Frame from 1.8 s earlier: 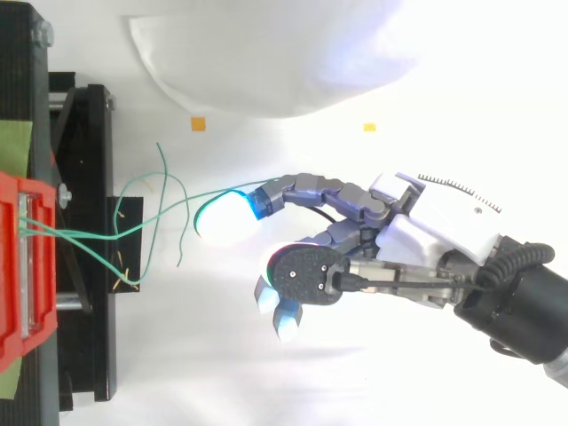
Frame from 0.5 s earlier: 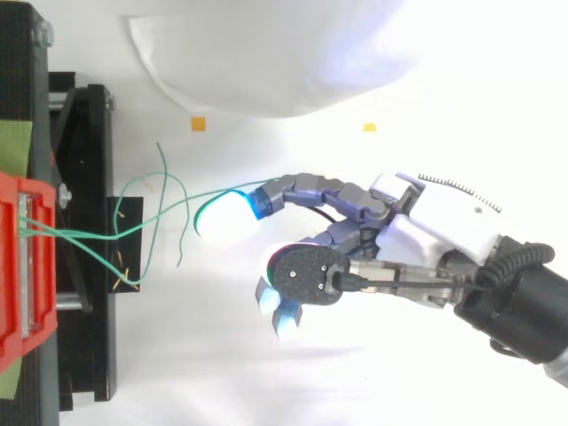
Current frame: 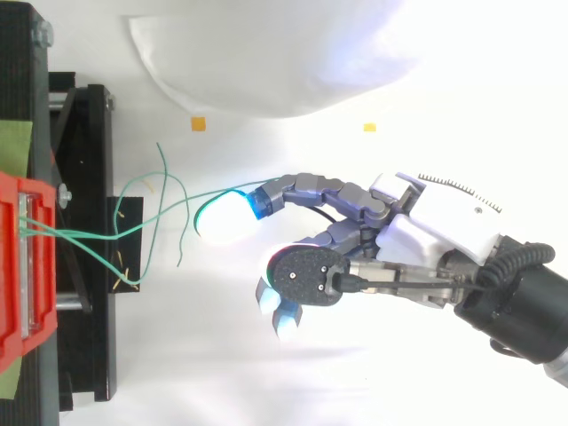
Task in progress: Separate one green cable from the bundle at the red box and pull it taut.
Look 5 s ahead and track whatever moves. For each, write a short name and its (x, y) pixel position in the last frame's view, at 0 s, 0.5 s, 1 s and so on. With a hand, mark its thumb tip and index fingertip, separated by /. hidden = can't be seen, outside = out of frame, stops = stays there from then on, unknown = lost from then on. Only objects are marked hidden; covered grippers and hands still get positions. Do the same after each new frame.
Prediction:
five-fingered robot hand: (270, 273)/(200, 232) (270, 273)/(200, 232) (270, 273)/(200, 232) (270, 273)/(200, 232) (268, 279)/(200, 232) (266, 284)/(201, 234) (265, 286)/(203, 237) (266, 281)/(203, 237) (266, 281)/(203, 237) (267, 259)/(203, 236) (268, 259)/(203, 236)

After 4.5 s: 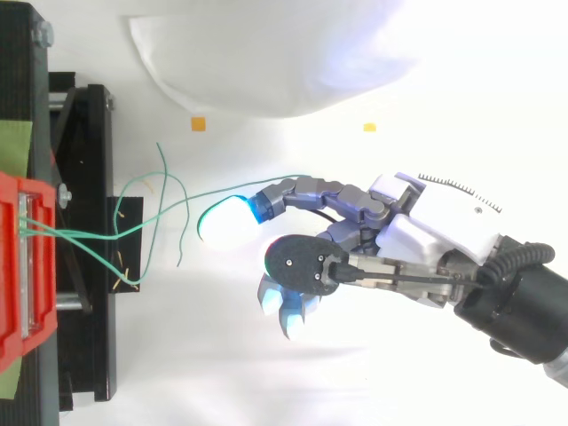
five-fingered robot hand: (267, 259)/(203, 236) (268, 259)/(203, 236) (270, 260)/(203, 236) (271, 260)/(203, 236) (269, 266)/(203, 236) (268, 271)/(203, 236) (268, 273)/(203, 235) (268, 273)/(200, 232) (268, 273)/(200, 231) (268, 264)/(200, 231) (271, 256)/(200, 231)

